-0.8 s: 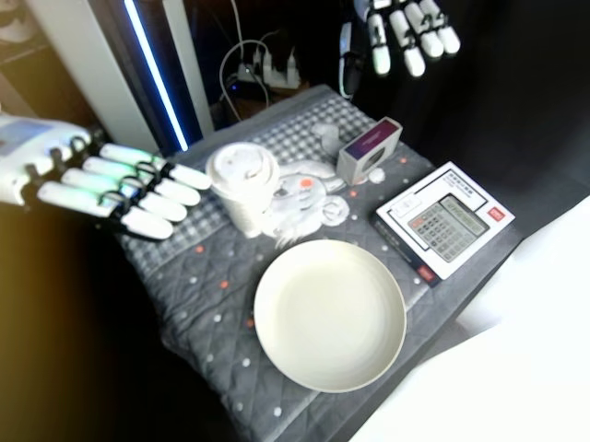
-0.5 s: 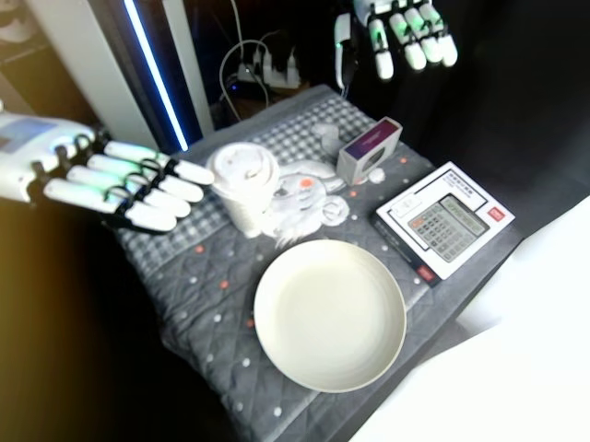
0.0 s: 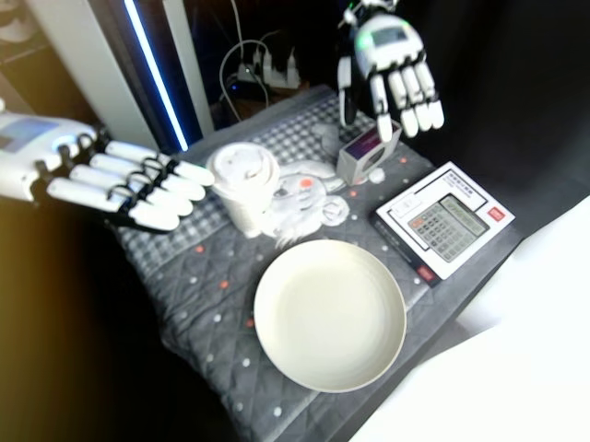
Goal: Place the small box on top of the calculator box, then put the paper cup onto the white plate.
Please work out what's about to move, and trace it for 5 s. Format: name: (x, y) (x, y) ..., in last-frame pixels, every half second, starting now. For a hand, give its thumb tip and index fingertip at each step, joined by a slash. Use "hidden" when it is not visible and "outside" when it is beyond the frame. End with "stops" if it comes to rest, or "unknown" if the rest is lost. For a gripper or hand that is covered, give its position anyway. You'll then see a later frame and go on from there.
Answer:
small purple and white box: (370, 151) (379, 136) (403, 126) (463, 141) (453, 162) (442, 183) (435, 196) stops
left robot hand: (155, 210)/(213, 179) (156, 210)/(214, 179) (158, 213)/(216, 182) (165, 217)/(220, 187) (167, 209)/(221, 176) (169, 200)/(223, 164) (172, 183)/(225, 146) (184, 154)/(241, 113) (202, 161)/(257, 121) (216, 172)/(270, 135) (227, 171)/(281, 136)
right robot hand: (345, 124)/(386, 140) (355, 118)/(389, 129) (378, 117)/(409, 125) (432, 135)/(479, 145) (400, 124)/(459, 132) (368, 113)/(439, 118) (359, 109)/(430, 109) (371, 114)/(436, 111) (374, 115)/(439, 114) (377, 113)/(443, 113) (381, 112)/(449, 110)

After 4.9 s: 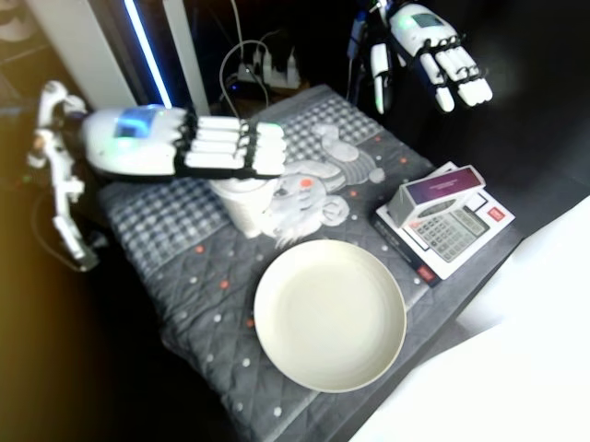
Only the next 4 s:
white paper cup with lid: (244, 187) (236, 195) (228, 203) (242, 223) (269, 255) (284, 284) (281, 286) (292, 285) (295, 285)
left robot hand: (227, 169)/(282, 133) (229, 175)/(277, 151) (230, 181)/(273, 169) (242, 193)/(297, 175) (275, 227)/(332, 209) (311, 268)/(378, 251) (319, 271)/(390, 247) (329, 256)/(400, 222) (302, 214)/(371, 148)

